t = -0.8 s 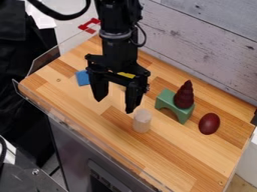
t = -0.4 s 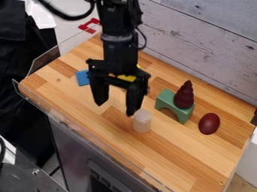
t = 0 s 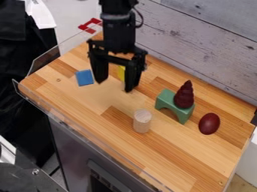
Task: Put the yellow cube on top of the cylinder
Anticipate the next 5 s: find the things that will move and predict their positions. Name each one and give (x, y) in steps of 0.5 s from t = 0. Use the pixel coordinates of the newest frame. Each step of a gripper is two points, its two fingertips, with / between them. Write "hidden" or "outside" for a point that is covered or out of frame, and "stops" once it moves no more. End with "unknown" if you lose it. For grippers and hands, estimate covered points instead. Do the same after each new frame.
yellow cube: (128, 71) (128, 71) (128, 71) (128, 71) (126, 72) (124, 73) (120, 75) (125, 85) (136, 99) (145, 111) (144, 111)
black robot gripper: (100, 83)/(128, 92) (102, 77)/(129, 86) (105, 71)/(131, 81) (107, 65)/(132, 76) (109, 69)/(130, 78) (109, 75)/(128, 83) (105, 79)/(126, 86) (109, 89)/(131, 97) (120, 103)/(142, 112) (127, 116)/(152, 126) (122, 104)/(154, 115)

